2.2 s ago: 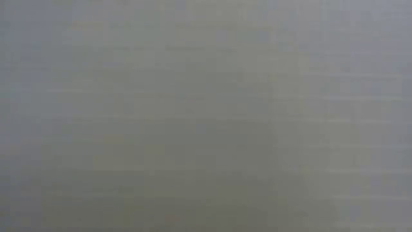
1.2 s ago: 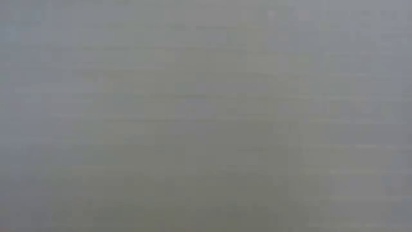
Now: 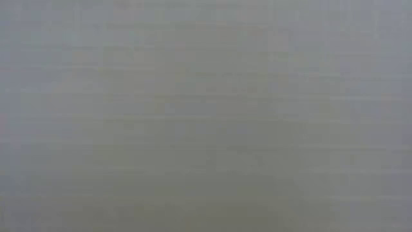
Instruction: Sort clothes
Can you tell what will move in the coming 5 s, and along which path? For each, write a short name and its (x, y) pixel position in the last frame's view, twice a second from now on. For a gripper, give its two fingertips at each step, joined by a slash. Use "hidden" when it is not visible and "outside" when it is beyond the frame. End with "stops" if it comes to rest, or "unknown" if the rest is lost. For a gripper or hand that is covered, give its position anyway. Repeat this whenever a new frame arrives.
white corrugated plastic box: (206, 116) (206, 116) (206, 116) (206, 116) (206, 116) (206, 116) (206, 116) (205, 116) (198, 116) (186, 114) (179, 113)

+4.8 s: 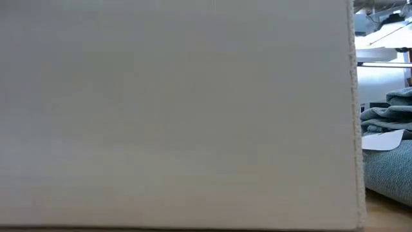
black robot gripper: outside outside outside outside outside (386, 53)/(407, 57) (380, 86)/(408, 92) (380, 114)/(407, 118) (397, 113)/(409, 114) (396, 99)/(409, 97) outside

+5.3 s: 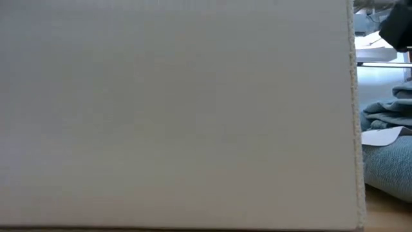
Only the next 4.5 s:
folded blue jeans: (393, 144) (391, 146) (391, 145) (388, 129) (387, 95) (384, 25) hidden hidden hidden hidden
black robot gripper: outside (404, 117)/(411, 117) (403, 115)/(411, 115) (400, 78)/(409, 78) outside outside outside outside outside outside

